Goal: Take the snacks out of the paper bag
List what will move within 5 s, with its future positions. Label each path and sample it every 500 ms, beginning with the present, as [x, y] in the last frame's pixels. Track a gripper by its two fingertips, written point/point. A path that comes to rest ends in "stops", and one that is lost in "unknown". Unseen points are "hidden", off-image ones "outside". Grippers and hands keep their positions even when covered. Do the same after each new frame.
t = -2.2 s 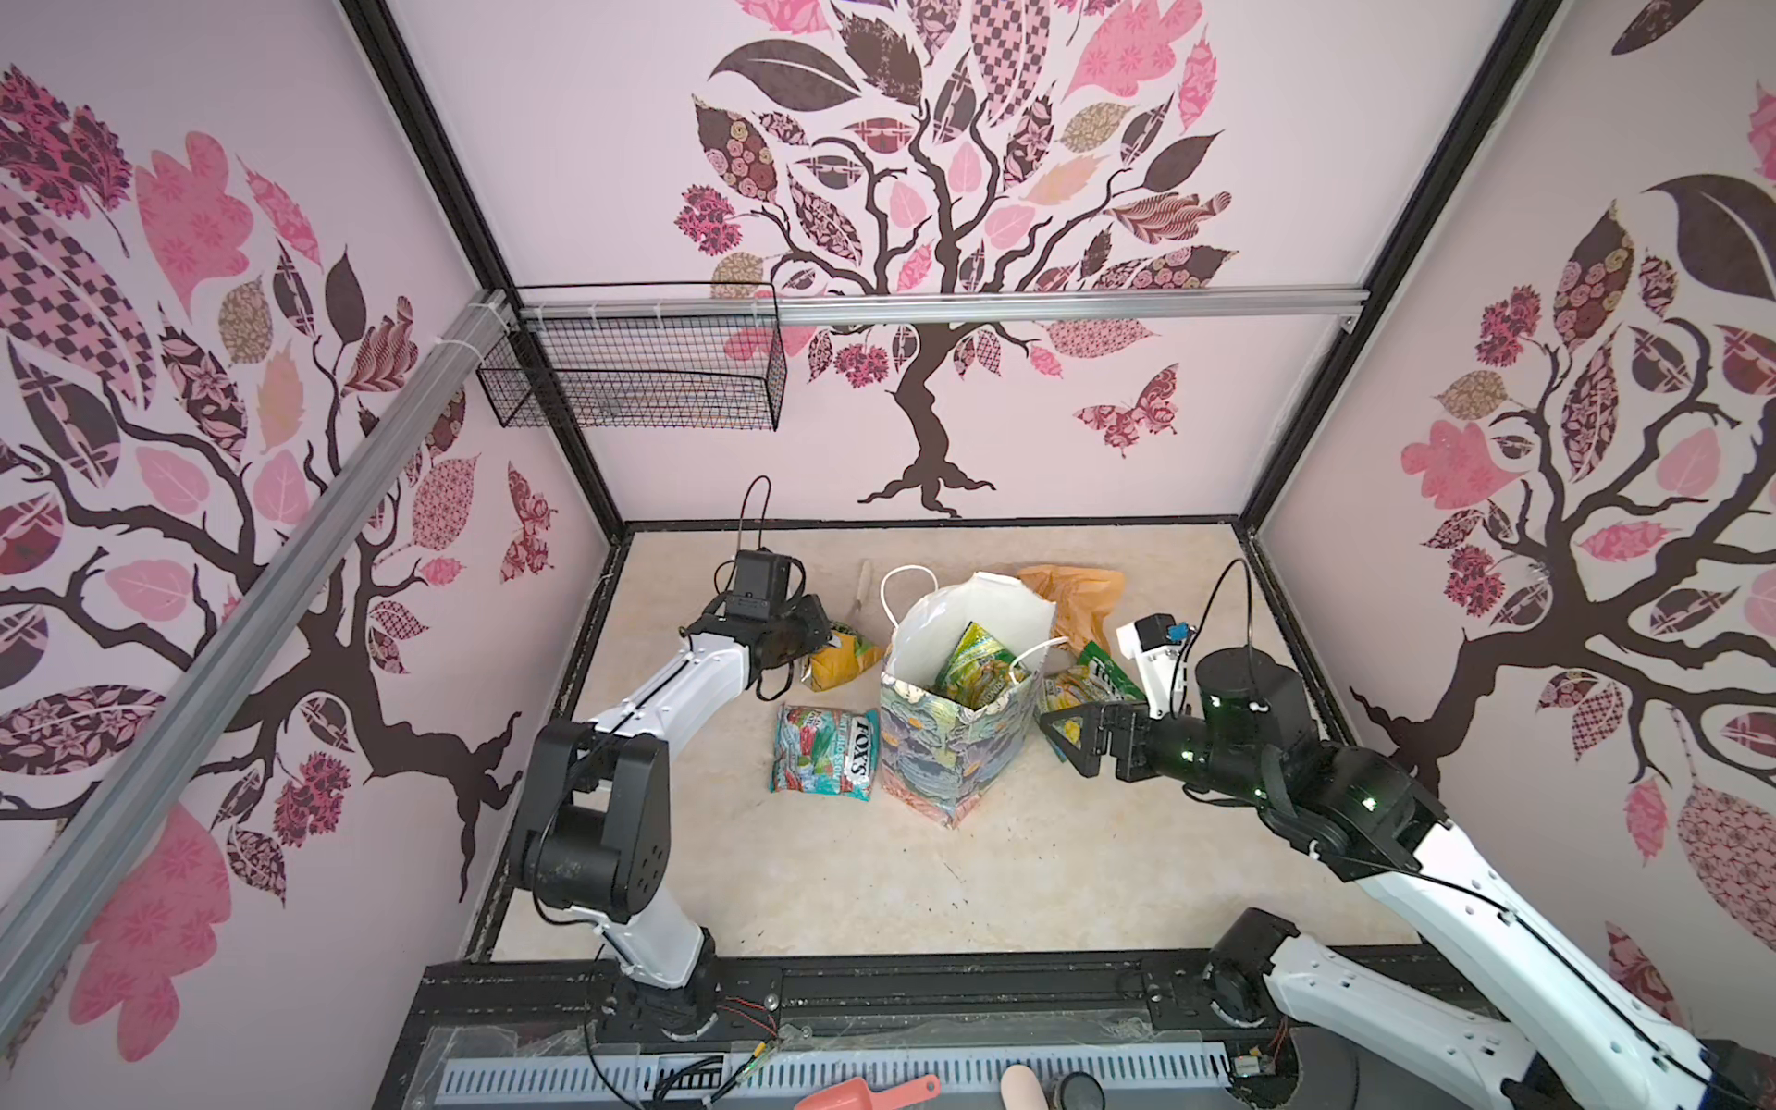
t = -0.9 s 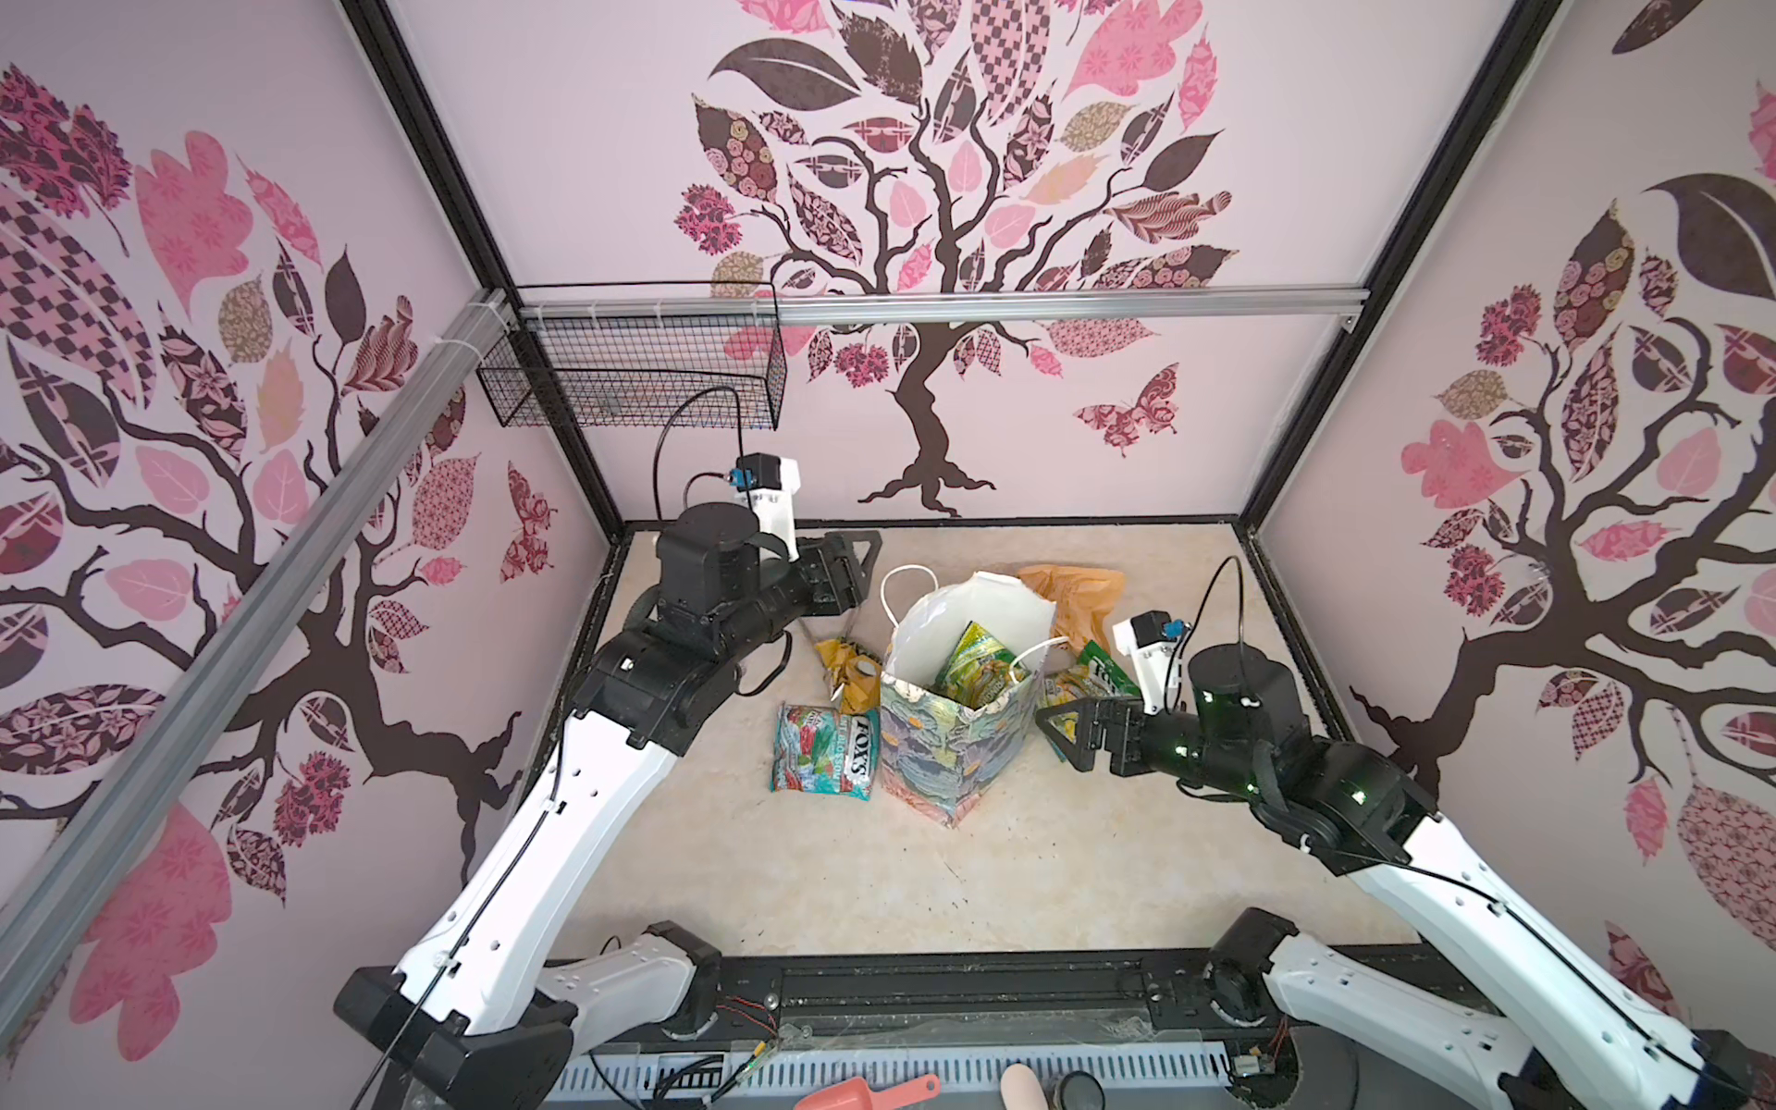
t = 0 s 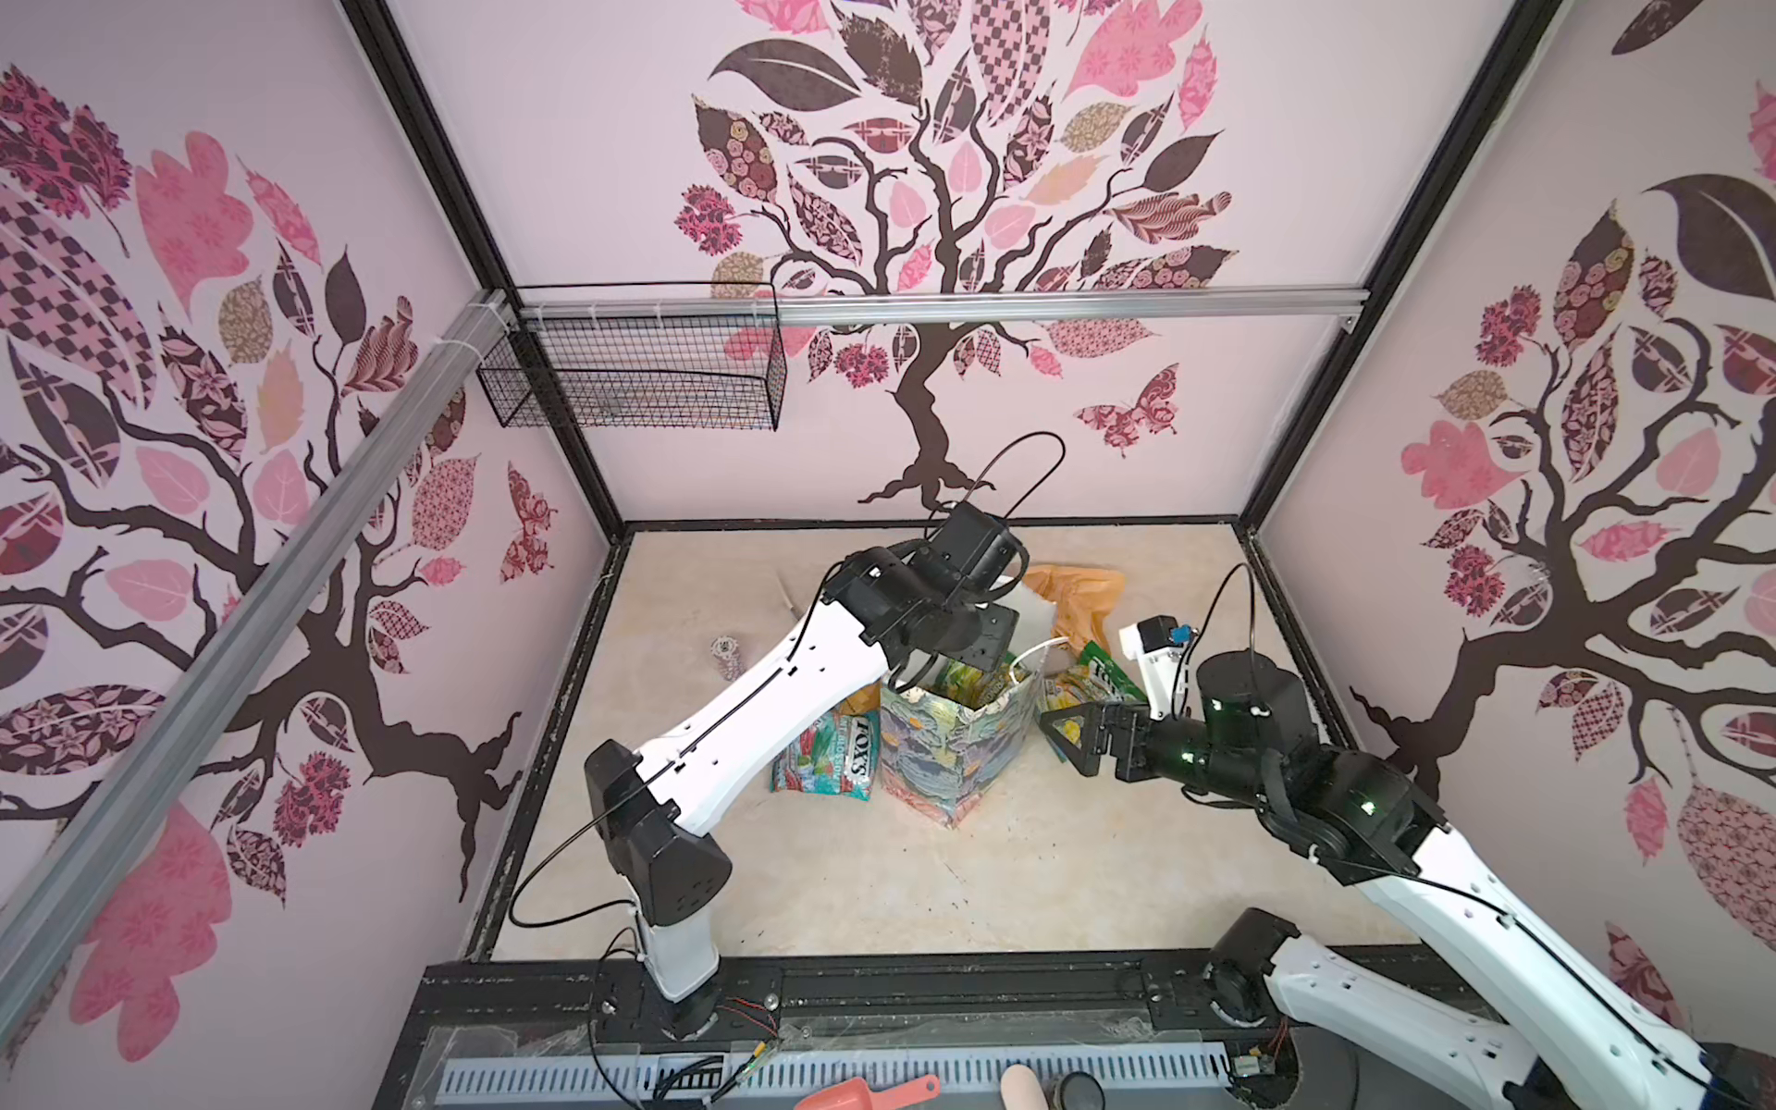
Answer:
robot's left gripper: [951, 619]/[1001, 637] [954, 659]/[1001, 676] [933, 704]/[977, 723] [912, 729]/[962, 755] [910, 754]/[947, 773] [929, 751]/[932, 752] [926, 710]/[929, 711] [931, 682]/[934, 683] [937, 675]/[941, 676] [960, 655]/[963, 656] [967, 600]/[970, 601]
robot's right gripper: [1040, 720]/[1094, 717] [1040, 724]/[1093, 721] [1040, 725]/[1093, 721] [1041, 725]/[1094, 721] [1041, 725]/[1094, 721] [1041, 725]/[1094, 721] [1043, 720]/[1099, 719] [1045, 717]/[1102, 717] [1020, 662]/[1088, 666] [1029, 640]/[1099, 641] [1031, 643]/[1099, 643]

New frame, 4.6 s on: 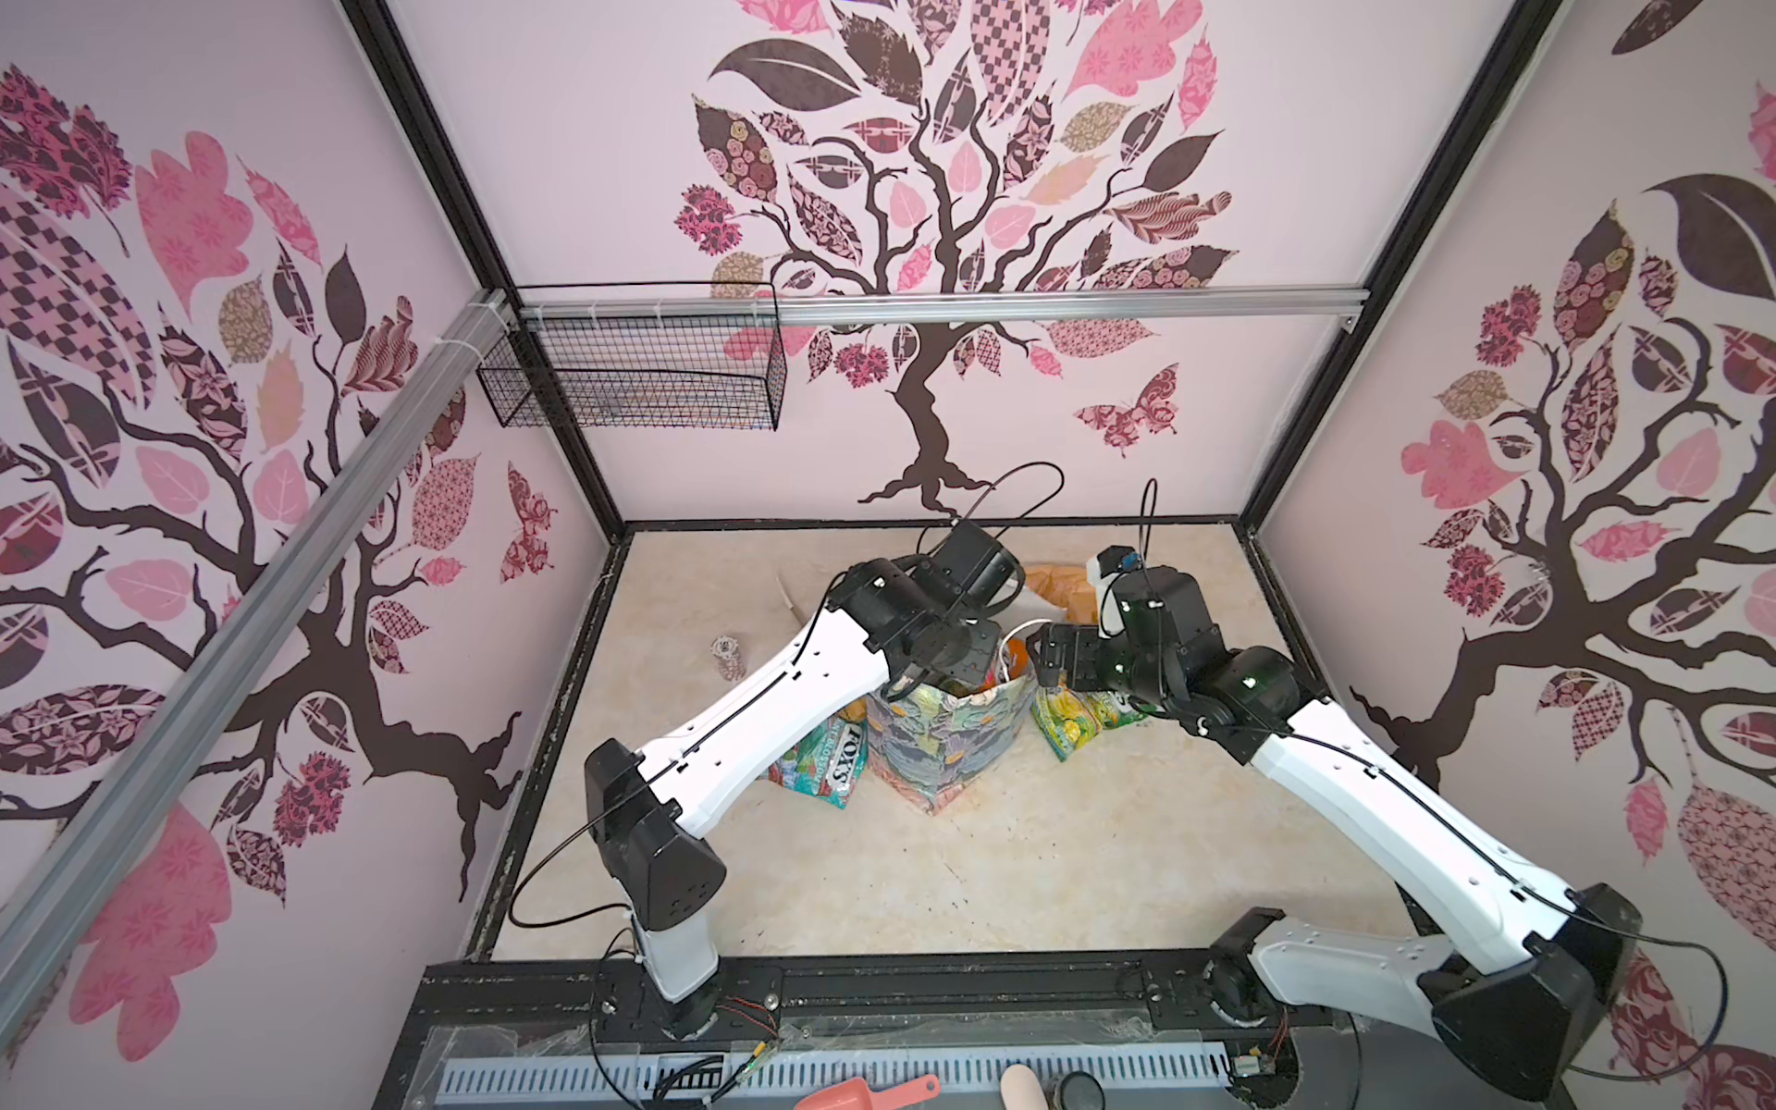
orange Fox's candy packet: [996, 655] [998, 613] [983, 549] [838, 584] [778, 736] [838, 826] [844, 840] stops
robot's left gripper: [959, 643]/[962, 645] [965, 594]/[969, 595] [937, 542]/[941, 543] [792, 590]/[796, 591] [746, 764]/[750, 764] [810, 858]/[812, 857] [780, 850]/[838, 836] [743, 668]/[829, 673] [833, 579]/[903, 607] [839, 588]/[889, 629] [853, 598]/[901, 640]
robot's right gripper: [1028, 642]/[1098, 643] [1035, 641]/[1103, 642] [1067, 618]/[1130, 618] [1085, 621]/[1148, 620] [1080, 634]/[1143, 634] [1069, 635]/[1131, 634] [1067, 639]/[1128, 638] [1017, 583]/[1081, 575] [940, 614]/[999, 596] [931, 680]/[987, 661] [925, 704]/[979, 687]

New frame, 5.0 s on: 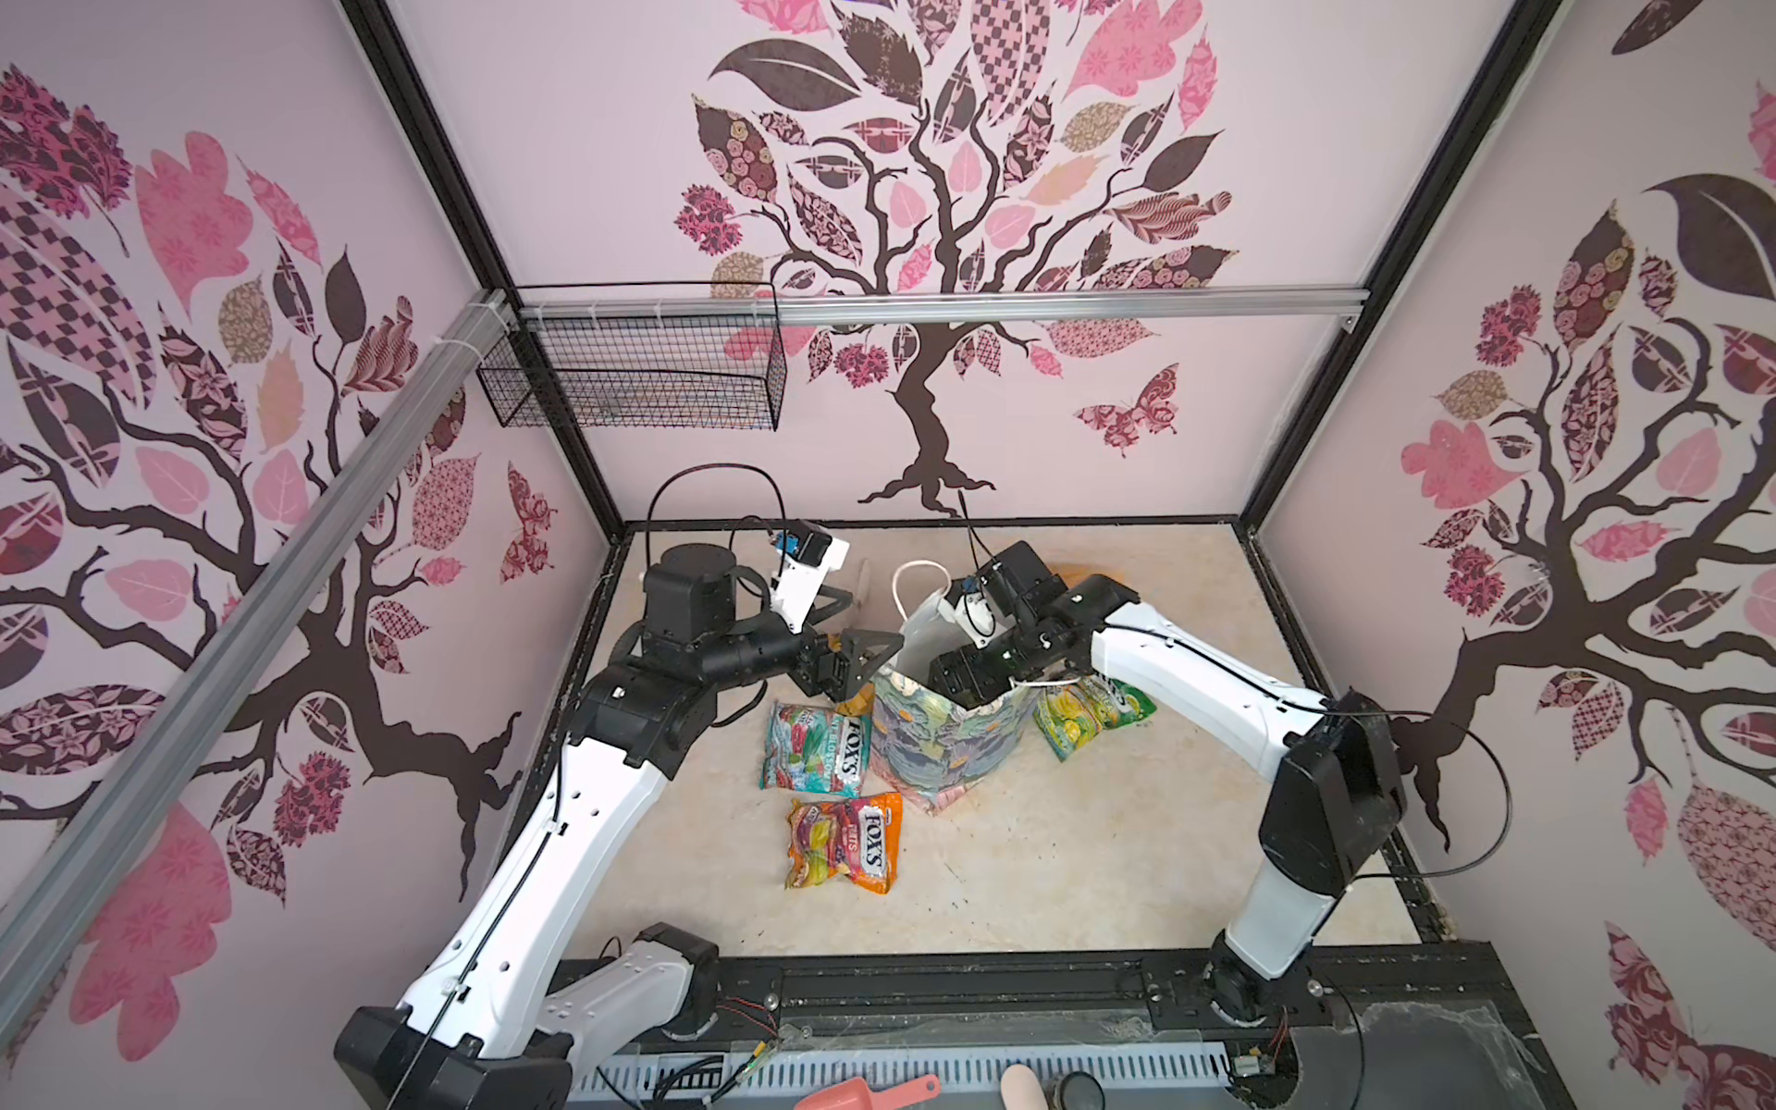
robot's right gripper: [925, 703]/[979, 686] [925, 709]/[978, 692] [922, 743]/[976, 726] [919, 766]/[970, 749] [942, 757]/[945, 756] [934, 716]/[937, 716] [939, 647]/[941, 647] [938, 681]/[963, 673] [928, 723]/[961, 708] [915, 765]/[962, 741] [914, 794]/[965, 763]

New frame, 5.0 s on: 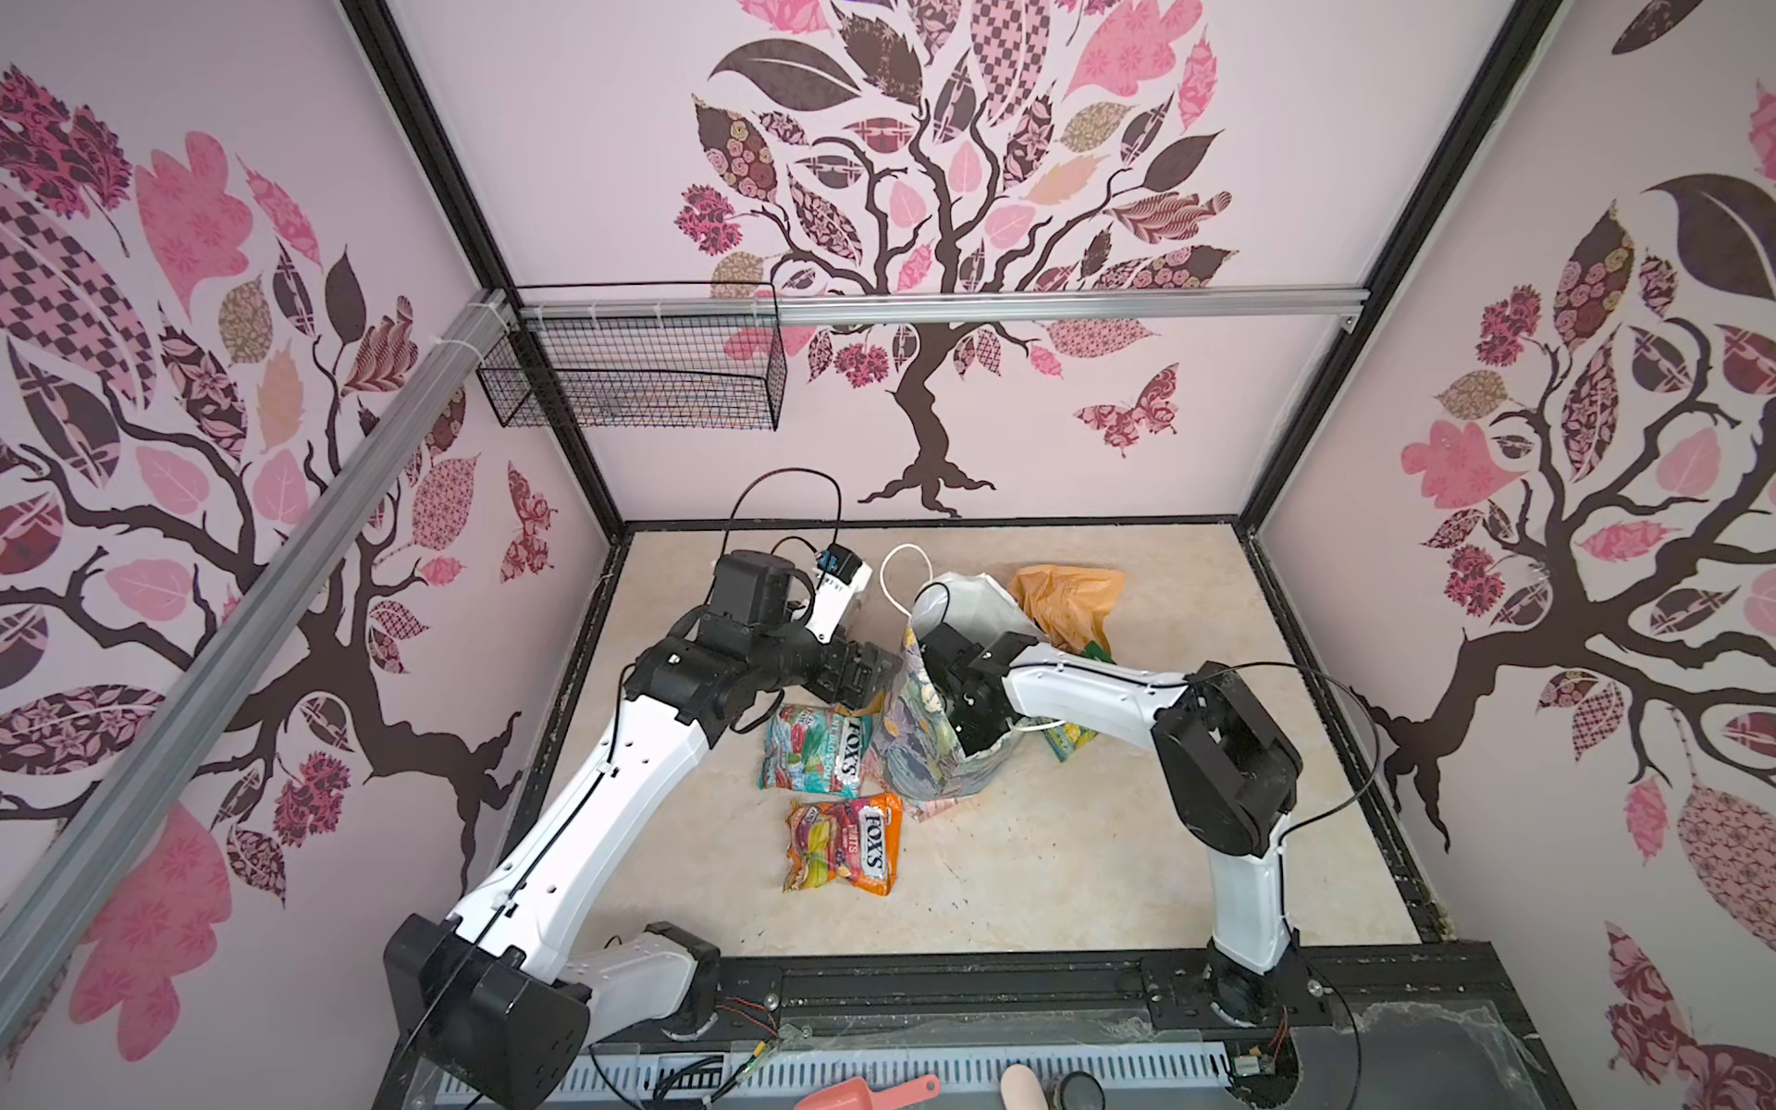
green and yellow candy packet: hidden hidden hidden hidden hidden [946, 624] [958, 593] [974, 547] [1193, 580] [1085, 769] [1034, 794]
robot's left gripper: [846, 632]/[900, 663] [846, 633]/[900, 664] [845, 633]/[900, 664] [846, 633]/[900, 664] [846, 634]/[901, 665] [847, 634]/[901, 665] [844, 632]/[899, 665] [833, 626]/[889, 674] [930, 754]/[965, 840] [954, 795]/[999, 876] [890, 773]/[950, 837]
robot's right gripper: [914, 794]/[965, 763] [936, 775]/[953, 766] [940, 767]/[945, 764] [933, 745]/[939, 743] [933, 701]/[939, 698] [947, 655]/[954, 653] [954, 625]/[960, 622] [967, 582]/[973, 579] [1156, 618]/[1163, 617] [1075, 803]/[1080, 802] [1020, 816]/[1029, 816]

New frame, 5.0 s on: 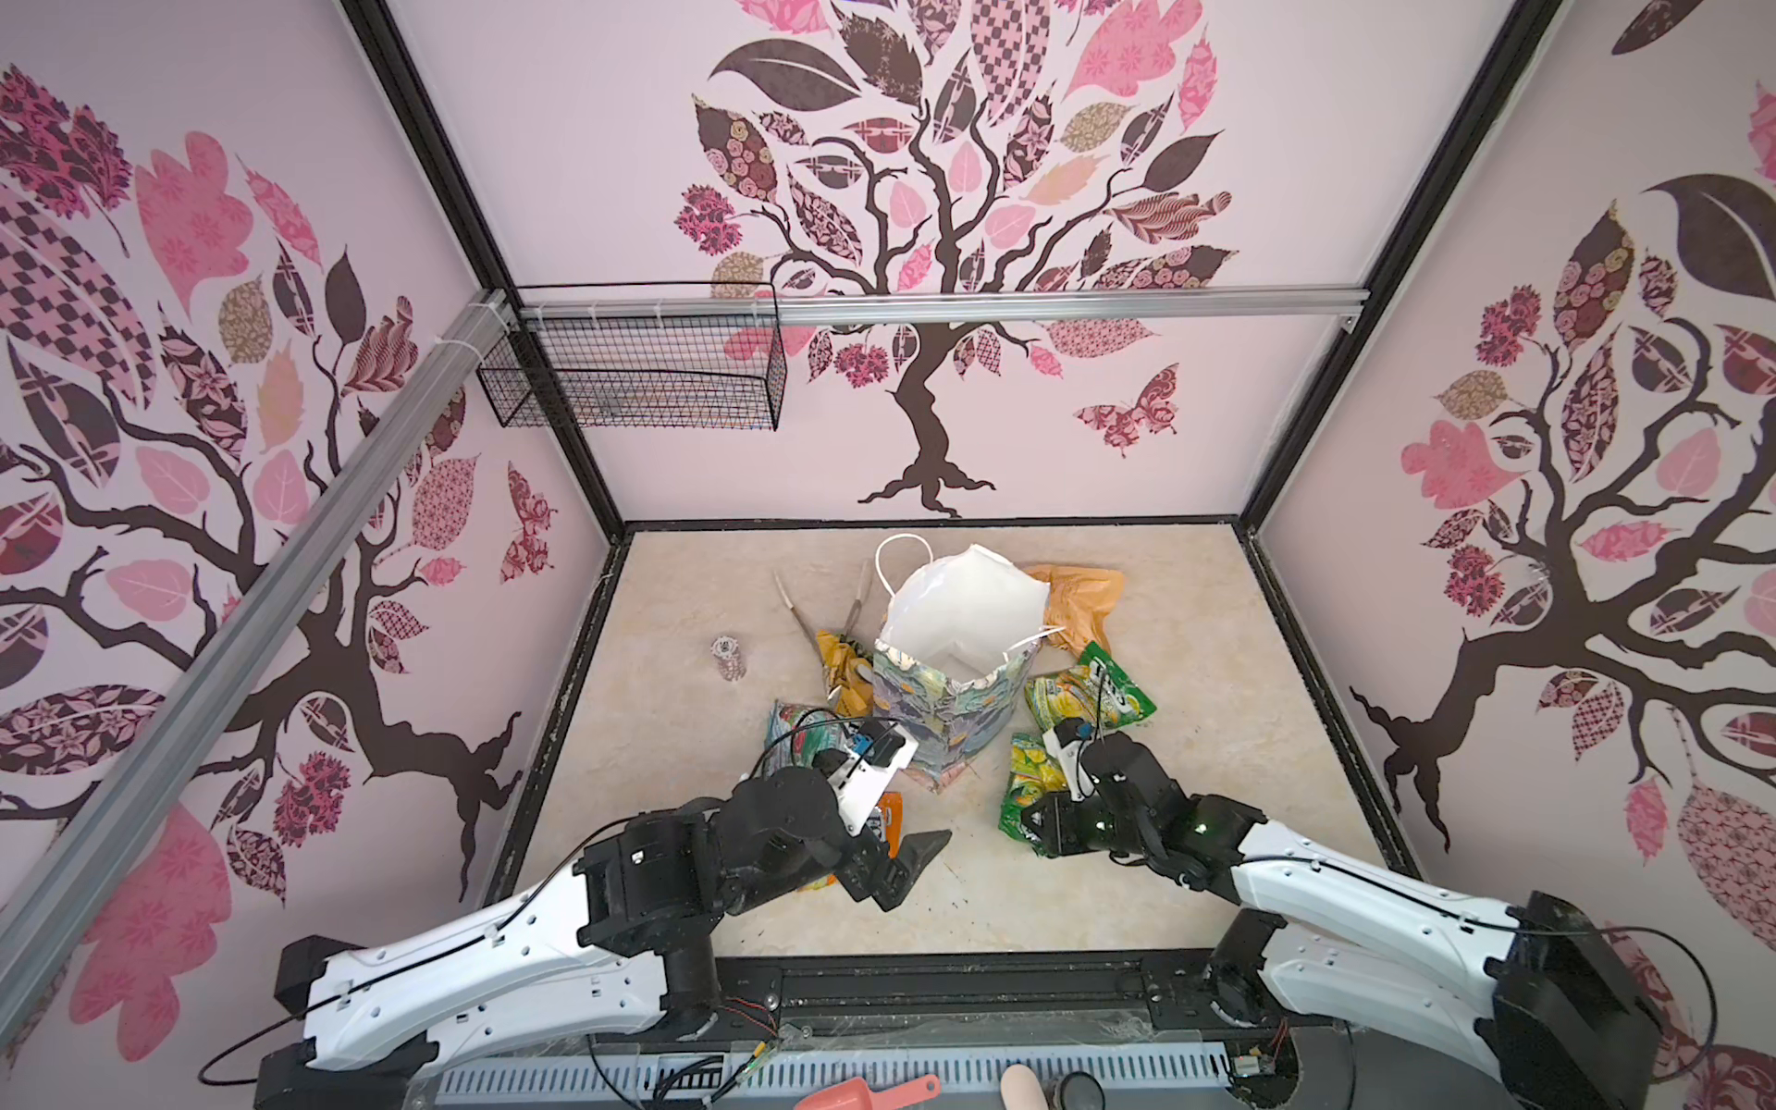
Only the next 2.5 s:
robot's left gripper: [890, 774]/[950, 838] [880, 739]/[950, 792] [653, 710]/[733, 676] [614, 732]/[685, 697] [674, 677]/[741, 667] [672, 672]/[739, 660]
robot's right gripper: [1022, 817]/[1030, 817] [1038, 751]/[1082, 744] [1161, 677]/[1234, 706] [1170, 671]/[1241, 696] [1146, 662]/[1215, 676] [1153, 661]/[1222, 677]

